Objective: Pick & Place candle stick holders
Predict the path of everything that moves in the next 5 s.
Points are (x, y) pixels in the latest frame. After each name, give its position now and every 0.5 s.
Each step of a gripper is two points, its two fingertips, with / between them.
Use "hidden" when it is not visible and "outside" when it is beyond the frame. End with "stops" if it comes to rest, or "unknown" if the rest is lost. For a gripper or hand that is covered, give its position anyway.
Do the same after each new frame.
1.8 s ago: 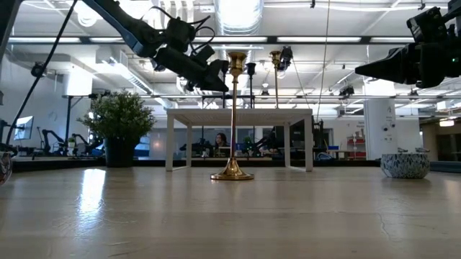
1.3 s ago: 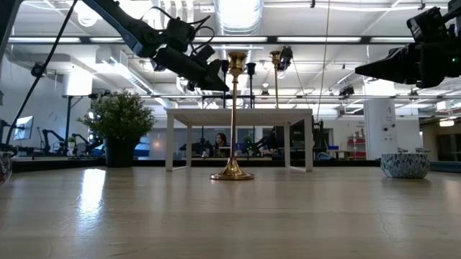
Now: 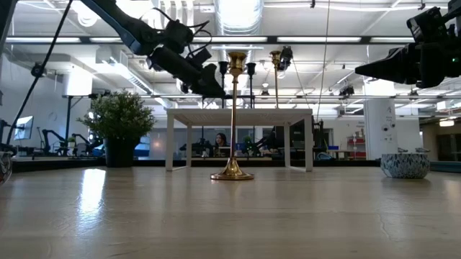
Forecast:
brass candlestick holder: (233, 117) (233, 117) (233, 117) (233, 117) (233, 117) (233, 117) (233, 117) (233, 114) (231, 107) (230, 100) (224, 92)
robot's left gripper: (217, 91)/(224, 91) (198, 75)/(204, 75) (186, 53)/(189, 49) (192, 41)/(187, 31) (188, 70)/(179, 60) (203, 92)/(192, 82) (231, 106)/(221, 98) (244, 105)/(237, 99) (241, 102)/(241, 102) (240, 97)/(240, 97) (227, 63)/(227, 63)

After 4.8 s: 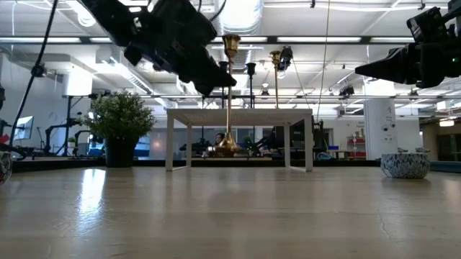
brass candlestick holder: (229, 96) (215, 85) (201, 73) (192, 67) (199, 80) stops
robot's left gripper: (236, 80)/(236, 80) (214, 43)/(214, 43) (198, 50)/(198, 50) (192, 58)/(192, 58) (201, 76)/(202, 76) (201, 78)/(201, 78) (200, 79)/(200, 79) (200, 80)/(200, 80) (199, 83)/(200, 83) (195, 85)/(200, 83) (178, 80)/(186, 78)

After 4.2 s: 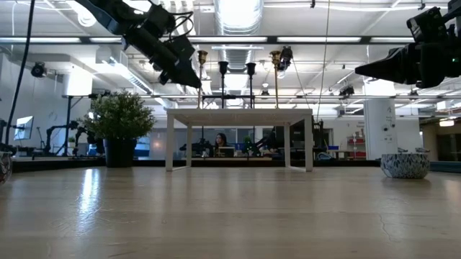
robot's left gripper: (198, 84)/(201, 83) (189, 86)/(195, 84) (170, 75)/(177, 73) (148, 61)/(153, 59) (139, 52)/(143, 47) (148, 46)/(146, 33) (124, 49)/(117, 36) (88, 59)/(75, 44) (73, 57)/(58, 36) (77, 33)/outside (41, 45)/outside

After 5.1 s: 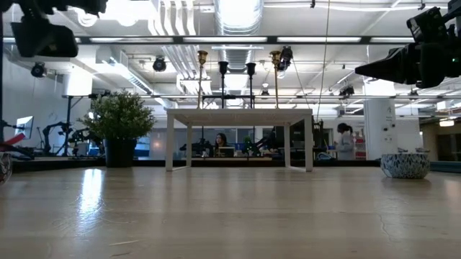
robot's left gripper: (34, 53)/(8, 12) (15, 85)/outside (17, 110)/outside (22, 109)/outside (5, 123)/outside (4, 132)/outside outside outside outside outside outside

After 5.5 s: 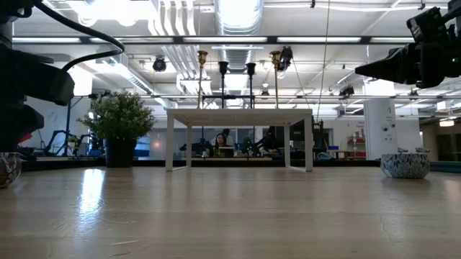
round pink mosaic candle holder: (4, 170) (6, 166) (27, 151) (82, 122) (144, 91) (196, 68) (208, 71) (221, 74) (232, 79) (234, 87) (235, 96)
robot's left gripper: outside outside (34, 162)/(2, 161) (95, 136)/(76, 131) (170, 90)/(165, 82) (207, 79)/(207, 73) (239, 79)/(241, 75) (237, 78)/(236, 76) (237, 84)/(234, 84) (238, 96)/(236, 95) (238, 104)/(236, 104)

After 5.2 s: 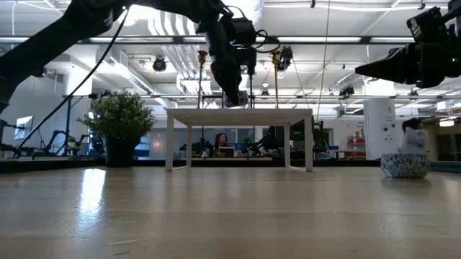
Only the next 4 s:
round pink mosaic candle holder: (236, 99) (236, 99) (237, 99) (238, 98) (238, 97) (238, 97) (239, 91) (240, 85) (241, 79)
robot's left gripper: (238, 104)/(236, 104) (238, 104)/(235, 104) (238, 104)/(237, 104) (239, 101)/(240, 102) (236, 102)/(244, 100) (238, 101)/(238, 102) (245, 99)/(237, 100) (250, 90)/(239, 91) (249, 87)/(237, 87)

